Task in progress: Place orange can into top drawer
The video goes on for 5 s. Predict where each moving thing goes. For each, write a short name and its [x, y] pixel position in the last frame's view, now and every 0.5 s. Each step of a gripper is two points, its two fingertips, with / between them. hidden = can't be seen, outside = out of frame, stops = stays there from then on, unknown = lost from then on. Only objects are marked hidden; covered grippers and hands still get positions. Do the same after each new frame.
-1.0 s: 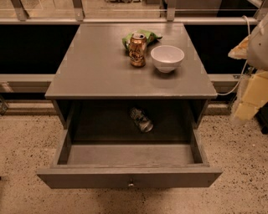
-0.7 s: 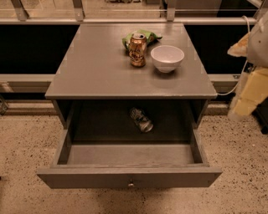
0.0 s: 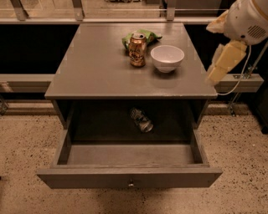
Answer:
orange can: [138, 50] [138, 50] [138, 50] [138, 50] [138, 50] [137, 50] [134, 51] [135, 47] [144, 60] [162, 95] [188, 134]
robot gripper with yellow fingers: [210, 83]/[207, 28] [176, 64]/[180, 19] [152, 58]/[162, 21] [137, 56]/[151, 26] [130, 53]/[143, 29] [126, 50]/[136, 32] [127, 47]/[132, 36] [129, 44]/[132, 30] [138, 60]/[138, 41] [157, 97]/[156, 76] [184, 136]/[183, 117]

